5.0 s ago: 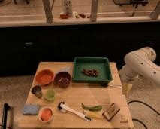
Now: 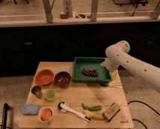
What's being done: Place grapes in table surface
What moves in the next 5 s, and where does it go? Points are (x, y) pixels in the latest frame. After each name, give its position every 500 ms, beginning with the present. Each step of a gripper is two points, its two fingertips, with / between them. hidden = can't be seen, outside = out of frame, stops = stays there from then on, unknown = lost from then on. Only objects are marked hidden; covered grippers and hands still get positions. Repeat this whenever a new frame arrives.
robot's right gripper: (112, 80)/(102, 67) (112, 79)/(101, 66) (111, 78)/(100, 66) (110, 77)/(98, 66) (109, 76)/(97, 66) (108, 76)/(96, 66) (108, 75)/(96, 66) (107, 75)/(95, 66) (107, 75)/(95, 66) (102, 76)/(91, 66) (99, 77)/(89, 67)

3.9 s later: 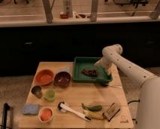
bunch of dark red grapes: (90, 73) (90, 73) (90, 73) (89, 73) (89, 73) (90, 73) (91, 73) (92, 72) (93, 72) (93, 72) (94, 72)
robot's right gripper: (108, 75)/(95, 67) (103, 76)/(91, 66) (100, 77)/(89, 67) (98, 78)/(88, 68) (97, 80)/(88, 70) (95, 80)/(89, 73) (93, 76)/(92, 75) (94, 73)/(93, 73) (94, 70)/(93, 69) (93, 68)/(92, 67) (95, 68)/(94, 67)

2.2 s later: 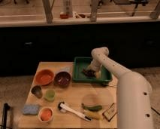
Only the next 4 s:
bunch of dark red grapes: (90, 73) (90, 73) (91, 73) (92, 72) (93, 72) (94, 72) (95, 71) (96, 71) (96, 71)
robot's right gripper: (97, 80)/(88, 71) (94, 78)/(90, 74) (93, 76)/(93, 75) (94, 72)/(94, 71) (93, 69)/(93, 68) (93, 67)/(92, 67) (96, 68)/(95, 67) (97, 69)/(97, 69) (98, 72)/(97, 71)

